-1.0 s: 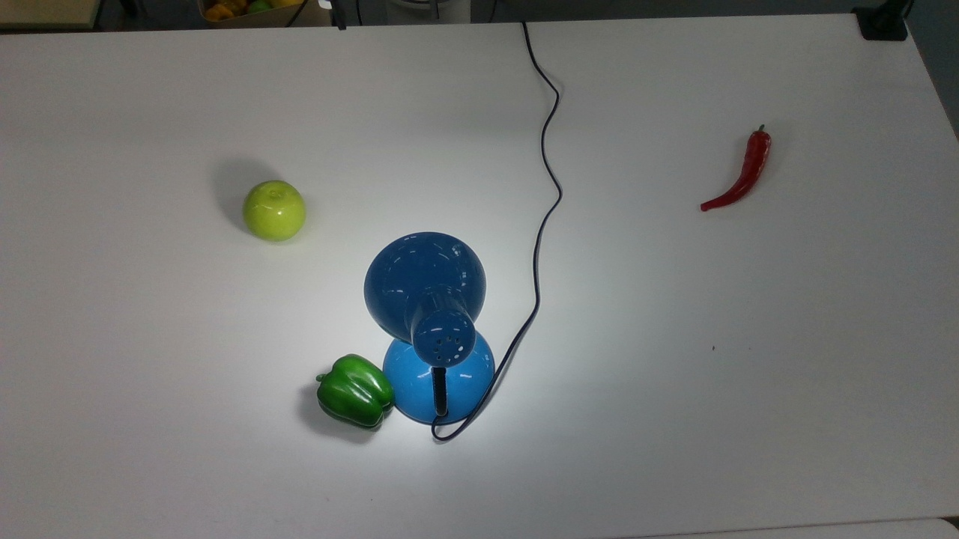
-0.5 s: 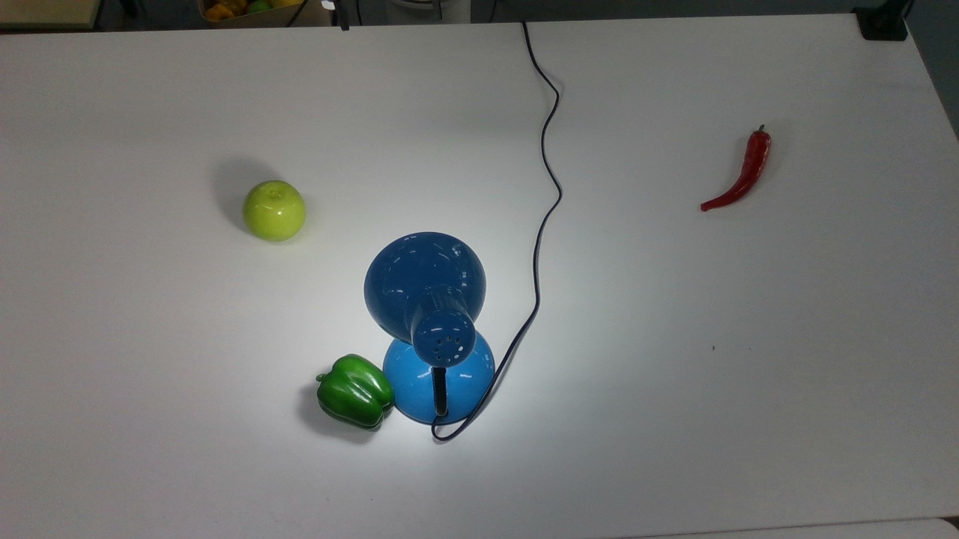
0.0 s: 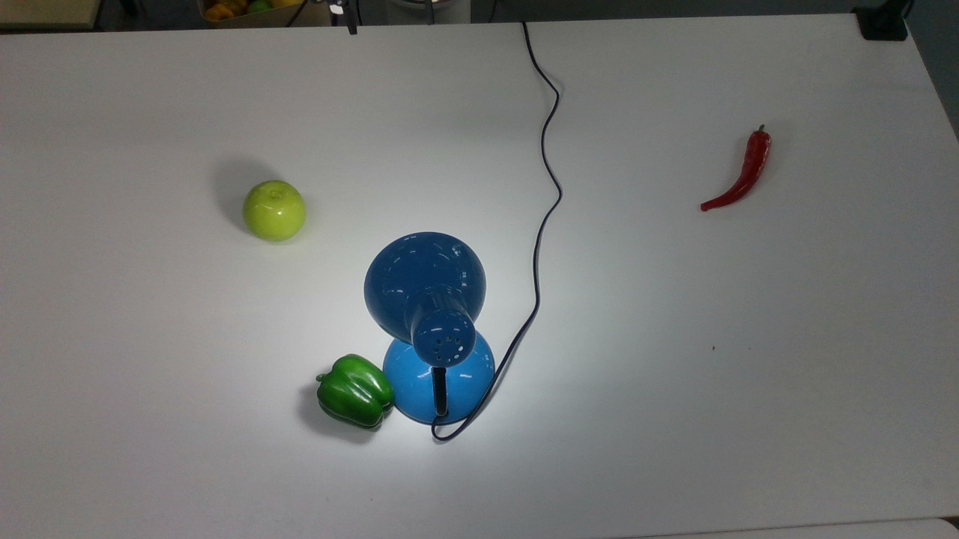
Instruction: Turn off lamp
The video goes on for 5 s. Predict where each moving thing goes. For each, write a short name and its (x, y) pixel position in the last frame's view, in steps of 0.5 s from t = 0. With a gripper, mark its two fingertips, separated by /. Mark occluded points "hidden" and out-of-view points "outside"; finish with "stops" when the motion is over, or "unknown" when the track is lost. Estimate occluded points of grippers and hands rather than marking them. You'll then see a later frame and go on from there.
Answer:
gripper: (357, 30)/(427, 20) (383, 36)/(403, 33) (397, 45)/(398, 44) (411, 103)/(411, 103) (414, 164)/(414, 164) (418, 218)/(419, 217) (416, 273)/(417, 273) (416, 307)/(417, 307) (425, 319)/(426, 319) (432, 326)/(433, 326) (434, 334)/(435, 334)

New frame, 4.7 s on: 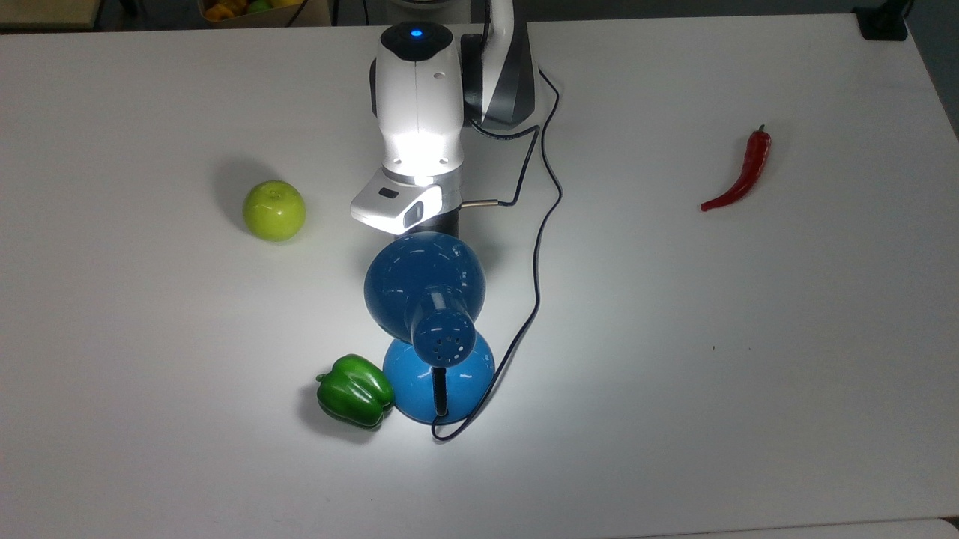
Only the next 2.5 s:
gripper: (433, 331)/(434, 331) (434, 334)/(435, 334) (435, 323)/(436, 323) (420, 210)/(444, 207) (372, 90)/(447, 78) (370, 25)/(450, 16)

